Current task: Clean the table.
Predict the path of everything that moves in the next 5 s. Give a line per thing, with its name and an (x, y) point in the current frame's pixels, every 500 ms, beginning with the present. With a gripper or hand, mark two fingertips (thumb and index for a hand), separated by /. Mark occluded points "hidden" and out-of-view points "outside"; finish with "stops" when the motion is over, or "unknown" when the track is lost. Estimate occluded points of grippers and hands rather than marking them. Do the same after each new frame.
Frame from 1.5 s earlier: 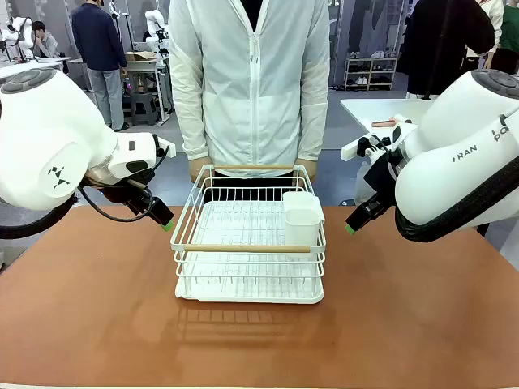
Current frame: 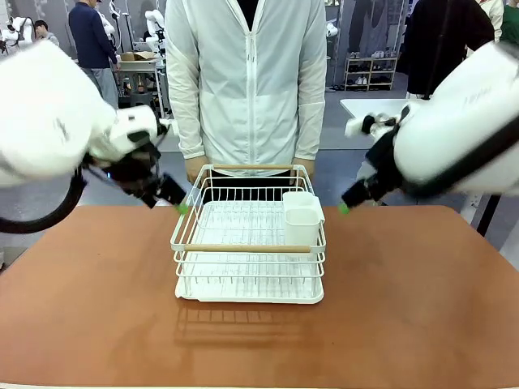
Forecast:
pink-handled lint roller: (395, 122) (395, 122) (395, 122) (395, 122) (395, 122) (395, 122) (395, 122) (412, 104) (340, 106) (215, 117) (173, 121)
hand on the left: (205, 180)/(200, 186) (204, 181)/(198, 188) (202, 182)/(197, 190) (200, 184)/(195, 191) (210, 189)/(205, 196) (238, 194)/(232, 201) (286, 180)/(281, 187) (277, 177)/(272, 185) (245, 148)/(242, 157) (207, 106)/(201, 112) (167, 116)/(153, 120)
hand on the right: (294, 179)/(299, 187) (292, 179)/(296, 187) (289, 178)/(294, 187) (286, 177)/(290, 186) (303, 163)/(308, 171) (345, 131)/(353, 135) (375, 121)/(386, 122) (403, 106)/(407, 107) (341, 99)/(348, 101) (246, 113)/(250, 118) (290, 146)/(294, 151)
robot's left gripper: (184, 213)/(155, 204) (105, 105)/(94, 138) outside (2, 92)/(1, 135) outside stops
robot's right gripper: (373, 198)/(344, 209) (446, 137)/(447, 104) outside (517, 153)/outside outside stops

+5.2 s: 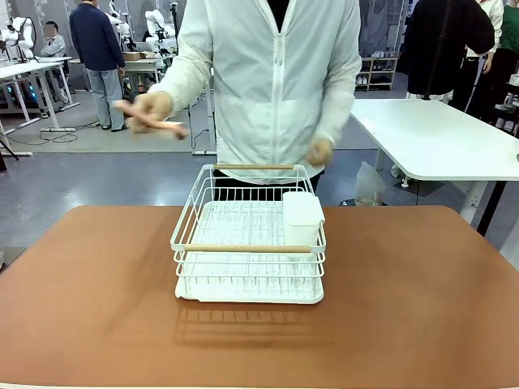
pink-handled lint roller: (156, 122) (130, 132) (120, 134) (111, 136) (105, 139) (99, 141) (92, 140) stops
hand on the left: (151, 120)/(135, 122) (129, 127)/(112, 132) (120, 128)/(103, 132) (111, 130)/(94, 133) (104, 132)/(87, 135) (98, 134)/(81, 137) (93, 133)/(77, 136) (90, 133)/(74, 136) (90, 133)/(75, 136) (91, 132)/(75, 136) (105, 149)/(98, 157)
hand on the right: (308, 159)/(312, 165) (323, 182)/(324, 190) (322, 192)/(322, 201) (313, 189)/(314, 197) (309, 188)/(311, 196) stops
robot's left gripper: outside outside outside (2, 92)/outside (47, 82)/(30, 124) (74, 100)/(56, 138) (75, 104)/(58, 142) (75, 108)/(59, 146) (77, 121)/(67, 143) (76, 131)/(75, 134) (77, 126)/(74, 134)

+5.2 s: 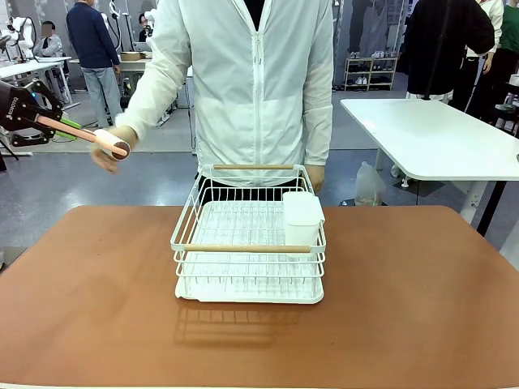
white wire dish rack: (249, 237) (249, 237) (249, 237) (249, 237) (249, 237) (250, 223) (265, 176) (254, 156) (236, 144) (222, 132) (251, 123)
pink-handled lint roller: (92, 138) (92, 138) (92, 138) (92, 138) (92, 138) (92, 138) (92, 138) (95, 140) (99, 142) (108, 148) (135, 177)
hand on the left: (115, 160)/(113, 171) (199, 178)/(195, 188) (199, 184)/(194, 193) (195, 184)/(191, 194) (205, 189)/(192, 202) (210, 173)/(193, 185) (223, 142)/(205, 155) (217, 131)/(200, 143) (205, 125)/(191, 136) (196, 118)/(185, 128) (217, 112)/(204, 124)
hand on the right: (307, 186)/(309, 194) (307, 187)/(308, 195) (305, 188)/(308, 196) (310, 186)/(313, 195) (306, 188)/(318, 202) (301, 169)/(317, 182) (316, 142)/(329, 154) (302, 131)/(314, 142) (281, 125)/(290, 134) (264, 118)/(273, 127) (292, 116)/(302, 126)
robot's left gripper: (78, 128)/(74, 136) (78, 128)/(75, 136) (78, 128)/(75, 136) (78, 128)/(75, 136) (78, 128)/(75, 136) (78, 128)/(75, 136) (78, 128)/(75, 136) (78, 128)/(75, 136) (78, 128)/(75, 136) (98, 135)/(92, 141) (125, 166)/(121, 171)

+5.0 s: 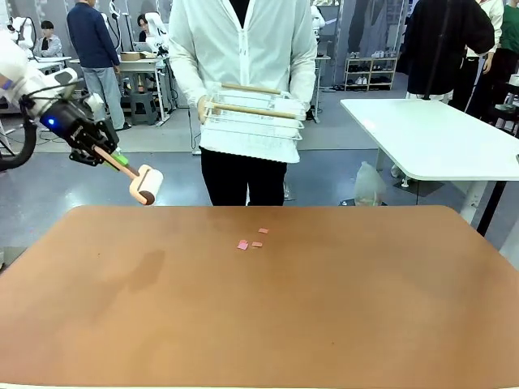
white wire dish rack: (251, 123) (258, 127) (255, 127) (252, 128) (248, 129) (244, 130) (245, 132) (247, 133) (249, 133) stops
pink-handled lint roller: (135, 177) (132, 185) (143, 195) (168, 212) (194, 225) (207, 229) (223, 233) (242, 231) (254, 222) (267, 213) (206, 189)
hand on the left: (217, 112)/(204, 124) (225, 114)/(215, 124) (223, 114)/(213, 124) (221, 115)/(210, 124) (217, 116)/(206, 125) (214, 118)/(203, 127) (214, 120)/(204, 129) (216, 121)/(206, 130) stops
robot's left gripper: (125, 166)/(121, 171) (122, 173)/(117, 178) (124, 175)/(119, 180) (161, 204)/(156, 209) (186, 211)/(182, 215) (198, 217)/(193, 222) (212, 223)/(208, 228) (244, 225)/(239, 230) (273, 226)/(269, 231) (274, 221)/(270, 226) (206, 169)/(201, 175)

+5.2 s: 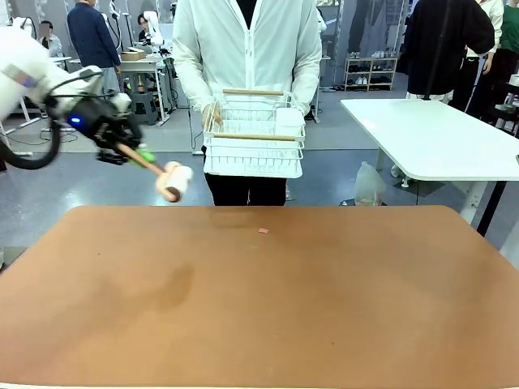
pink-handled lint roller: (162, 175) (145, 180) (143, 180) (148, 183) (169, 199) (174, 211) (186, 218) (212, 219) (242, 220) (262, 220) (277, 214)
pink paper scrap: hidden hidden hidden hidden hidden hidden hidden (220, 219) (267, 217) (277, 217) (289, 212)
pink paper scrap: hidden (169, 186) (167, 186) (171, 189) (189, 203) hidden hidden hidden hidden hidden hidden
robot's left gripper: (152, 162)/(148, 168) (137, 168)/(133, 173) (133, 169)/(129, 174) (136, 171)/(132, 176) (160, 188)/(155, 192) (162, 194)/(158, 198) (173, 207)/(169, 211) (200, 209)/(196, 214) (235, 212)/(231, 217) (260, 213)/(255, 217) (271, 209)/(266, 213)

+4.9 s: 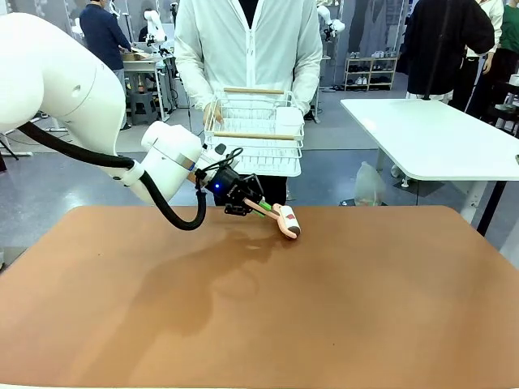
white wire dish rack: (254, 134) (254, 134) (254, 134) (253, 134) (253, 134) (251, 134) (244, 136) (241, 147) (246, 182) (248, 217) (247, 240)
pink-handled lint roller: (278, 219) (272, 194) (143, 161) (129, 166) (114, 170) (103, 173) stops
pink paper scrap: (290, 216) (285, 196) (157, 168) (142, 173) (127, 179) (114, 183) stops
hand on the left: (221, 122)/(210, 130) (221, 122)/(210, 130) (221, 122)/(209, 130) (221, 122)/(209, 130) (221, 122)/(209, 130) (219, 123)/(207, 131) (213, 124)/(200, 133) (208, 133)/(194, 142) (204, 155)/(189, 167) (197, 177)/(186, 191) (191, 193)/(183, 205)
hand on the right: (291, 122)/(299, 131) (291, 122)/(299, 131) (291, 122)/(299, 131) (291, 122)/(299, 131) (290, 122)/(299, 131) (288, 122)/(297, 131) (282, 123)/(292, 132) (278, 130)/(289, 139) (289, 152)/(302, 163) (302, 176)/(315, 189) (310, 193)/(320, 207)
robot's left gripper: (270, 210)/(266, 215) (261, 183)/(255, 188) (137, 148)/(131, 151) (93, 139)/(86, 142) (95, 150)/(87, 152) (98, 159)/(90, 160) stops

